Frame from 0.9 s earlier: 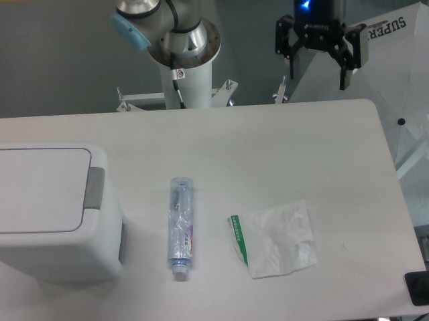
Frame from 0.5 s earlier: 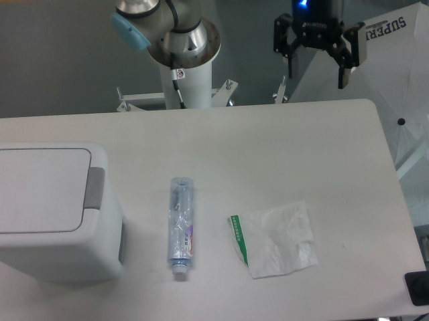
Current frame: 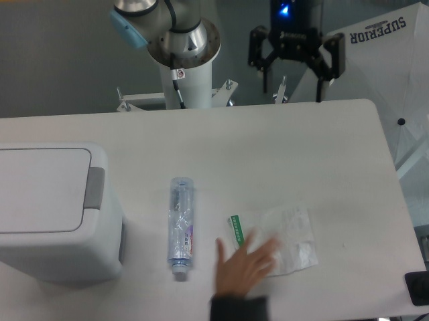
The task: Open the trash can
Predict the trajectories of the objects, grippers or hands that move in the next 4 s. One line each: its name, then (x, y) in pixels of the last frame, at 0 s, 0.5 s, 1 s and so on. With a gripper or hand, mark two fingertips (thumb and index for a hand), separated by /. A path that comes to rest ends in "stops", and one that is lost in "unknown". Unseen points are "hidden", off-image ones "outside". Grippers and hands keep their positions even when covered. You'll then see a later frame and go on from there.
white plastic wrapper with green stripe: (275, 240) (267, 241) (255, 238) (239, 237) (228, 243) (225, 245) (223, 240) (221, 236) (222, 236)
human hand: (219, 239)/(253, 231) (236, 253)/(252, 229) (223, 239)/(247, 227) (225, 243)/(242, 221) (214, 231)/(235, 237) (218, 225)/(233, 242) (188, 267)/(208, 266) (165, 300)/(190, 283) outside
gripper: (319, 99)/(270, 91) (290, 128)/(236, 124) (228, 166)/(173, 162) (183, 194)/(127, 193) (164, 201)/(109, 200) (156, 200)/(102, 198) (155, 201)/(102, 199) (157, 201)/(104, 199) (170, 198)/(114, 197)

